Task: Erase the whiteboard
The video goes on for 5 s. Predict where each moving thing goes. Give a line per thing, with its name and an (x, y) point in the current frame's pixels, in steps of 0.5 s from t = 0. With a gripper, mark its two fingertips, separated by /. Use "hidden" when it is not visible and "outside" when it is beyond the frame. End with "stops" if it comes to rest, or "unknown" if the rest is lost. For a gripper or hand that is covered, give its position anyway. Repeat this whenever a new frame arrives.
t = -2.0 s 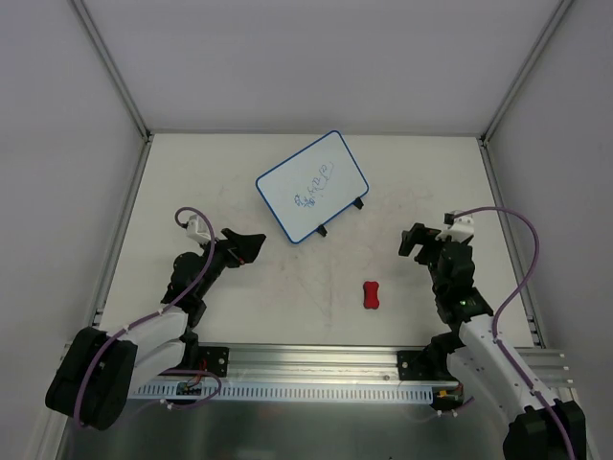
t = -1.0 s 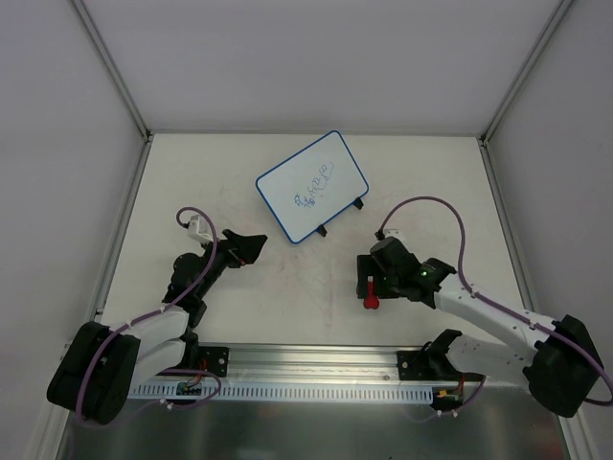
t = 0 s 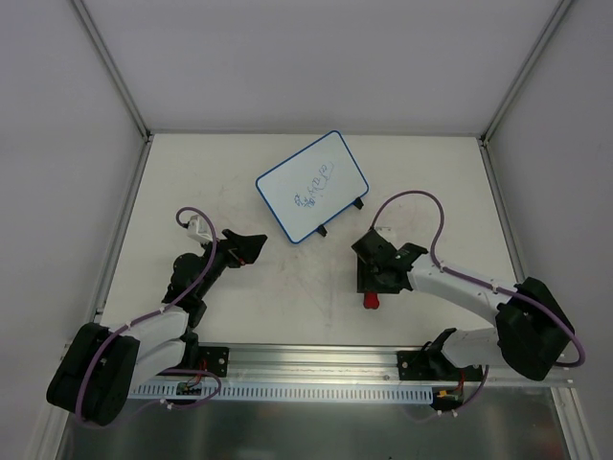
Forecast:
red bone-shaped eraser: (371, 295) (371, 295) (370, 295) (360, 281) (323, 227) (303, 203) (300, 197) (298, 195) (301, 194) (299, 194) (309, 195)
robot's left gripper: (245, 237)/(265, 235) (245, 237)/(265, 235) (245, 237)/(265, 235) (245, 237)/(265, 235) (249, 228)/(270, 226) (251, 205)/(270, 203) (259, 209)/(271, 204) (266, 206)/(278, 202) (273, 196)/(280, 194) stops
robot's right gripper: (363, 288)/(381, 288) (361, 291)/(376, 291) (363, 294)/(374, 293) (355, 279)/(364, 278) (314, 223)/(322, 220) (301, 194)/(309, 191) (298, 197)/(305, 195) (296, 193)/(304, 191) (299, 193)/(307, 191) (298, 193)/(305, 191) (294, 196)/(302, 194)

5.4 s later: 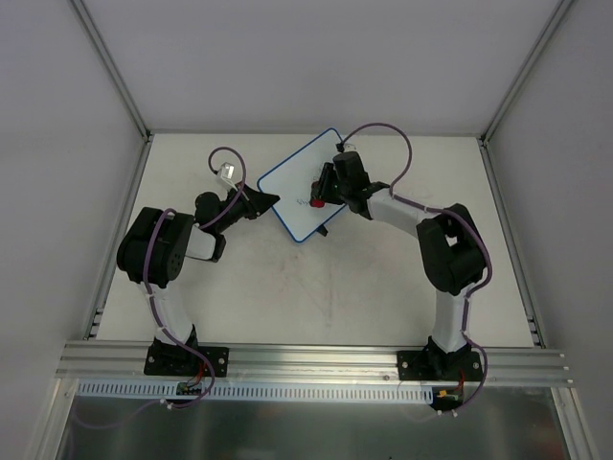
red bone-shaped eraser: (318, 195) (312, 199) (301, 202) (316, 202) (322, 199) (300, 189) (318, 187) (314, 187) (300, 185) (324, 182) (331, 180)
robot's right gripper: (315, 193)/(322, 194) (317, 195)/(324, 196) (293, 203)/(301, 202) (320, 199)/(328, 201) (323, 198)/(330, 200) (296, 188)/(304, 187) (329, 184)/(335, 187) (312, 185)/(319, 186) (292, 186)/(299, 186) (326, 178)/(332, 181) (332, 180)/(338, 183)

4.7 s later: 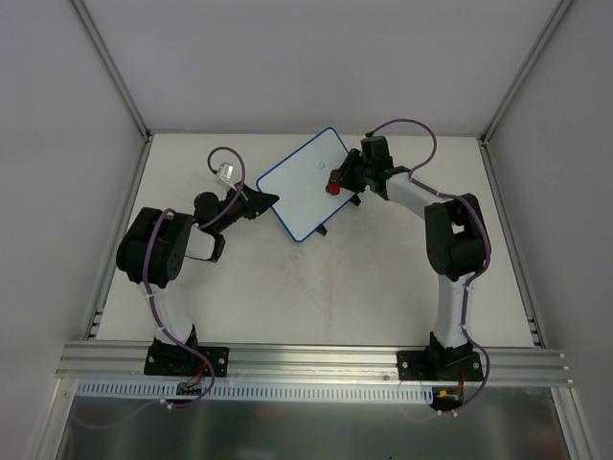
red bone-shaped eraser: (334, 182) (329, 179) (303, 174) (327, 168) (334, 170) (307, 175) (320, 180) (336, 192) (332, 195) (294, 201) (292, 206)
robot's right gripper: (332, 180)/(338, 183) (326, 177)/(333, 180) (300, 173)/(308, 173) (332, 165)/(338, 168) (337, 167)/(343, 171) (299, 174)/(306, 174) (317, 179)/(324, 181) (334, 190)/(340, 193) (330, 192)/(337, 195) (290, 201)/(297, 200) (289, 206)/(297, 205)

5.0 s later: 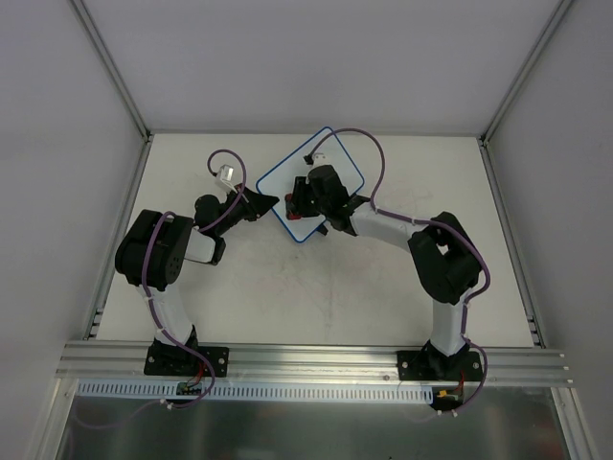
red bone-shaped eraser: (292, 206) (307, 221) (318, 238) (323, 292) (324, 302) stops
robot's left gripper: (278, 198)/(278, 198) (278, 198)/(278, 198) (279, 199)/(279, 199) (279, 199)/(279, 199) (279, 199)/(279, 199) (277, 203)/(281, 202) (268, 215)/(283, 212) (247, 221)/(264, 222) (211, 229)/(238, 229) (214, 251)/(239, 248) (214, 252)/(239, 247)
robot's right gripper: (289, 206)/(297, 205) (310, 218)/(317, 219) (313, 235)/(321, 234) (317, 291)/(325, 287) (307, 306)/(330, 296) (311, 291)/(340, 279) (355, 277)/(387, 272) (371, 263)/(405, 258) (384, 251)/(415, 251) (391, 246)/(422, 247) (390, 247)/(422, 248)

